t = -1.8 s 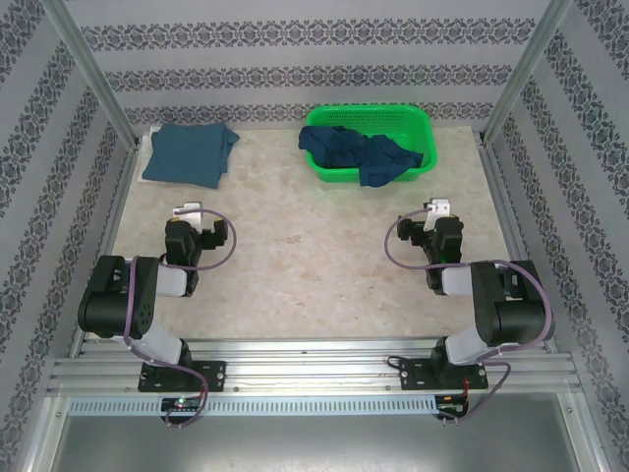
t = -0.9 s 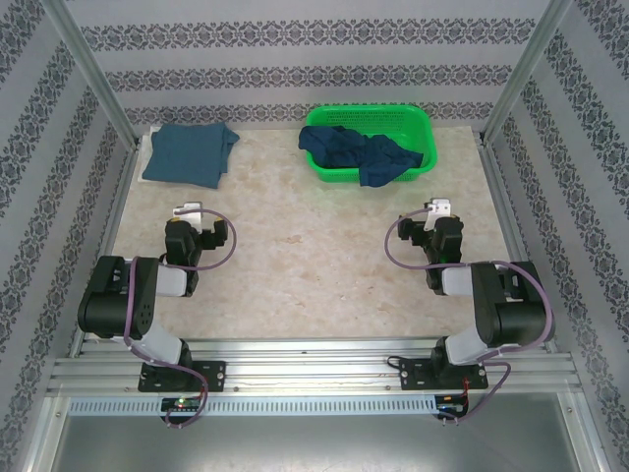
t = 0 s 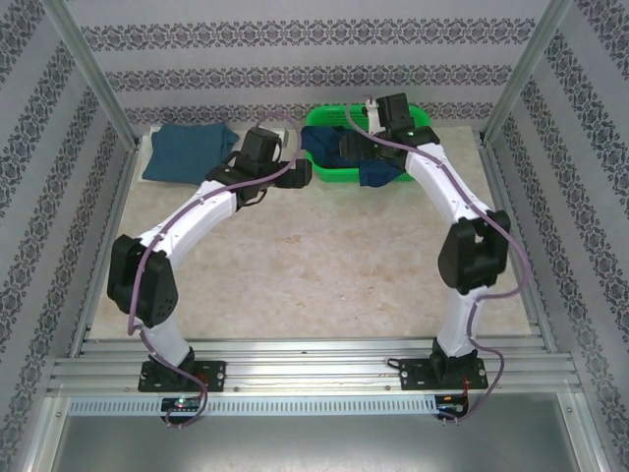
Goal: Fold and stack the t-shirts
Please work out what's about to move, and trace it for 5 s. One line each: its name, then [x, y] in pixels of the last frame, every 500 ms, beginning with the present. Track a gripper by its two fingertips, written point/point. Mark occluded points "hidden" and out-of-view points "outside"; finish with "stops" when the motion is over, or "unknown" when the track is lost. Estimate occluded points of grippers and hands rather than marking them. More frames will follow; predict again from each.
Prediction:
navy blue printed t-shirt: [360, 154] [360, 154] [359, 152] [358, 138] [285, 172] [282, 191] [279, 210] [277, 225] stops
green plastic basket: [371, 143] [371, 143] [371, 143] [371, 143] [371, 143] [371, 143] [371, 143] [372, 143] [377, 146] [383, 148] [418, 161]
robot's left gripper: [271, 167]/[305, 169] [260, 184]/[293, 186] [234, 189]/[270, 190] [239, 200]/[272, 199] [224, 156]/[255, 151] [214, 176]/[239, 166] [198, 204]/[223, 190] [177, 253]/[207, 234] [192, 271]/[221, 255] [194, 267]/[223, 251] [195, 262]/[224, 247]
robot's right gripper: [349, 148]/[380, 145] [335, 142]/[359, 137] [340, 138]/[344, 138] [324, 81]/[324, 81] [275, 61]/[275, 61] [280, 99]/[280, 99] [233, 132]/[233, 132] [220, 217]/[246, 212] [295, 149]/[324, 137] [309, 177]/[325, 166] [364, 194]/[369, 189]

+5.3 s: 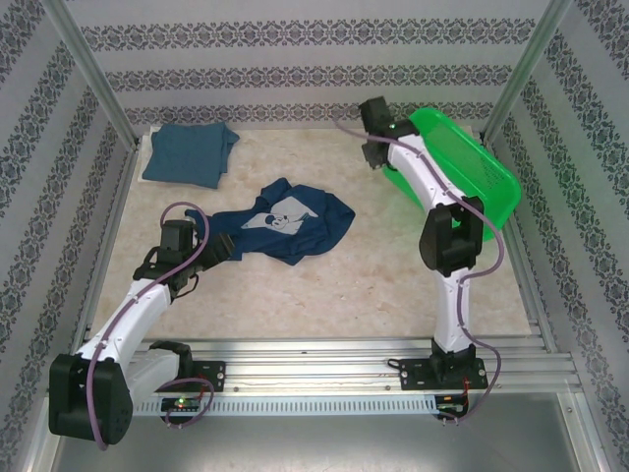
navy blue printed t-shirt: [278, 223] [278, 223] [278, 223] [278, 223] [278, 223] [278, 224] [279, 224] [288, 229] [300, 235] [312, 242] [309, 236]
green plastic basket: [451, 173] [454, 168] [456, 169] [467, 163] stops
robot's left gripper: [197, 259]/[226, 245] [199, 256]/[229, 243] [200, 264]/[224, 251] [206, 250]/[231, 235] [222, 225]/[231, 220] [222, 229]/[222, 229] [211, 232]/[212, 231] [192, 188]/[192, 188] [174, 149]/[175, 149] [221, 266]/[240, 259] [228, 282]/[247, 276]
robot's right gripper: [384, 158]/[389, 156] [384, 152]/[410, 151] [362, 176]/[371, 176] [403, 152]/[420, 156] [349, 199]/[369, 202] [315, 251]/[336, 253] [304, 254]/[322, 258] [322, 231]/[322, 231] [356, 194]/[356, 194] [393, 214]/[414, 222] [369, 281]/[393, 285]

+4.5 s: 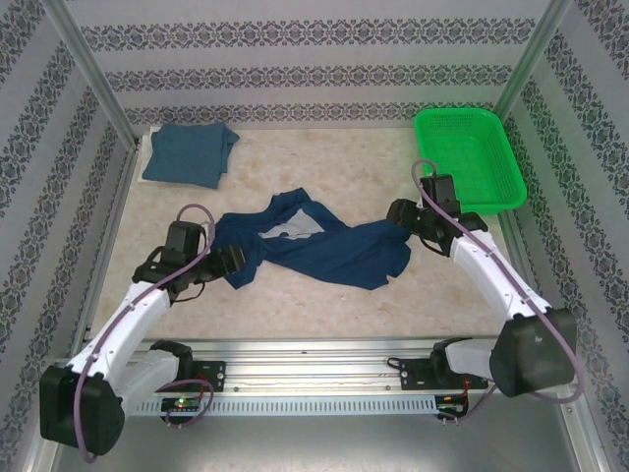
navy blue printed t-shirt: [312, 242] [309, 236] [307, 229] [305, 223] [278, 229] [285, 236] [311, 214] [307, 194] stops
robot's left gripper: [220, 266]/[239, 259] [228, 282]/[247, 277] [238, 264]/[238, 264] [209, 189]/[210, 189] [145, 148]/[146, 148] [199, 124]/[199, 124] [228, 120]/[228, 120] [216, 118]/[246, 112] [192, 185]/[223, 176] [225, 255]/[245, 248] [239, 246]/[240, 246]
robot's right gripper: [394, 213]/[413, 221] [368, 280]/[393, 284] [385, 287]/[387, 287] [388, 230]/[388, 230] [422, 205]/[422, 205] [419, 174]/[419, 174] [414, 150]/[414, 150] [400, 134]/[426, 145] [399, 210]/[424, 222] [404, 228]/[426, 238] [413, 238]/[424, 244]

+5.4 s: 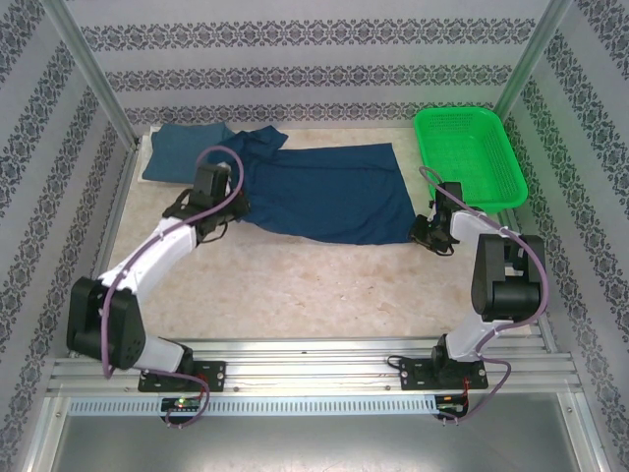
robot's left gripper: [243, 203]/[243, 203] [262, 181]/[263, 181] [220, 187]/[252, 178] [257, 240]/[271, 230] [255, 227]/[267, 215] [254, 222]/[266, 212] [239, 190]/[247, 183] [242, 201]/[250, 194] [247, 202]/[251, 198] [249, 196]/[249, 195] [266, 212]/[267, 211]
robot's right gripper: [413, 238]/[420, 242] [411, 234]/[420, 238] [410, 230]/[421, 236] stops

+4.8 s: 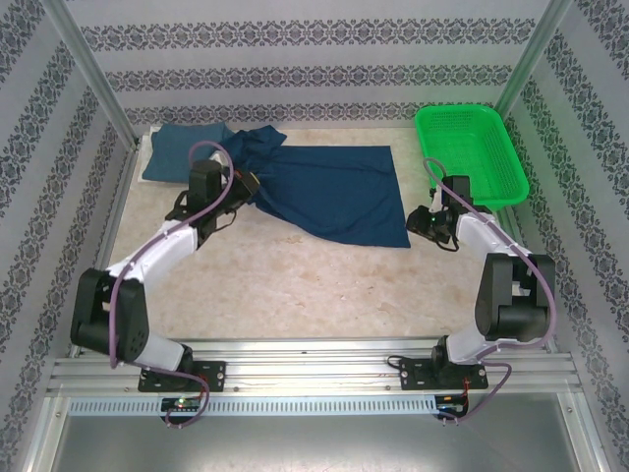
robot's left gripper: [255, 181]/[255, 181] [280, 245]/[282, 244] [250, 241]/[276, 228] [240, 247]/[254, 240] [246, 240]/[253, 237] [245, 235]/[246, 234] [236, 224]/[236, 223] [232, 227]/[232, 227] [228, 230]/[228, 230] [225, 230]/[225, 230] [182, 200]/[183, 200]
robot's right gripper: [410, 226]/[419, 230] [409, 226]/[418, 230] [408, 228]/[418, 232] [409, 227]/[419, 231] [408, 232]/[420, 237] [404, 250]/[417, 258] [405, 249]/[417, 257] [405, 232]/[416, 239] [404, 233]/[415, 240] [405, 243]/[410, 246] [437, 207]/[437, 207]

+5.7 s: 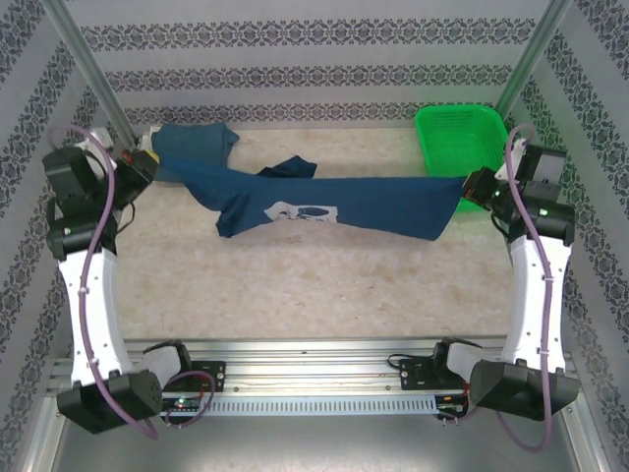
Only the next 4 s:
navy blue printed t-shirt: [310, 199] [309, 168] [309, 138] [310, 121] [317, 162] [323, 203] [328, 226] stops
robot's left gripper: [154, 158]/[154, 157] [172, 72]/[172, 71] [161, 23]/[161, 23] [157, 123]/[157, 122] [174, 239]/[174, 238] [184, 265]/[184, 264] [197, 227]/[198, 227] [212, 207]/[212, 207] [215, 205]/[215, 204]
robot's right gripper: [471, 183]/[471, 183] [464, 79]/[464, 79] [475, 32]/[475, 32] [448, 124]/[448, 124] [450, 223]/[450, 224] [454, 249]/[454, 249] [447, 237]/[448, 237] [437, 224]/[437, 224] [431, 222]/[431, 222]

